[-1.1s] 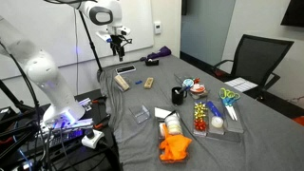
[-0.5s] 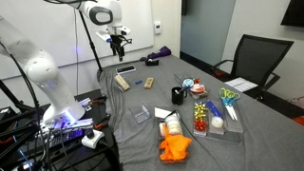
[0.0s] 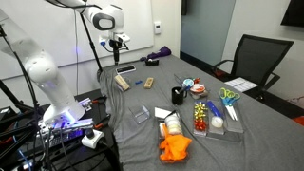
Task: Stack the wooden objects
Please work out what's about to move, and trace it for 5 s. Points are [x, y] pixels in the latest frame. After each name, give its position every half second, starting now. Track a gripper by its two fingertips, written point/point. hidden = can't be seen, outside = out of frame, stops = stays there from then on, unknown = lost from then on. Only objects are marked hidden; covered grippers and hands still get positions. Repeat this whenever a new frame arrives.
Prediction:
wooden block: [122, 83] [122, 83] [122, 83] [122, 83] [122, 83] [122, 83] [122, 83] [122, 82] [121, 72] [127, 65] [137, 65]
gripper: [117, 65]/[116, 59] [116, 68]/[119, 61] [116, 74]/[121, 68] [115, 78]/[121, 73] [116, 80]/[122, 75] [115, 80]/[121, 75] [116, 80]/[120, 77] [116, 79]/[120, 76] [115, 70]/[119, 67] [121, 62]/[124, 58] [131, 65]/[135, 61]

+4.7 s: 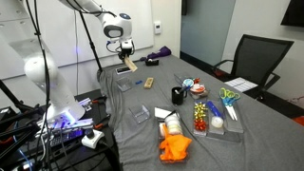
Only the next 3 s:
wooden block: [130, 64] [140, 66] [146, 71] [151, 76] [151, 78] [150, 79] [150, 80]
gripper: [124, 62]/[128, 59] [135, 66]/[138, 62] [141, 71]/[144, 67] [146, 75]/[149, 71] [147, 78]/[150, 74] [145, 79]/[149, 74] [144, 78]/[148, 72]

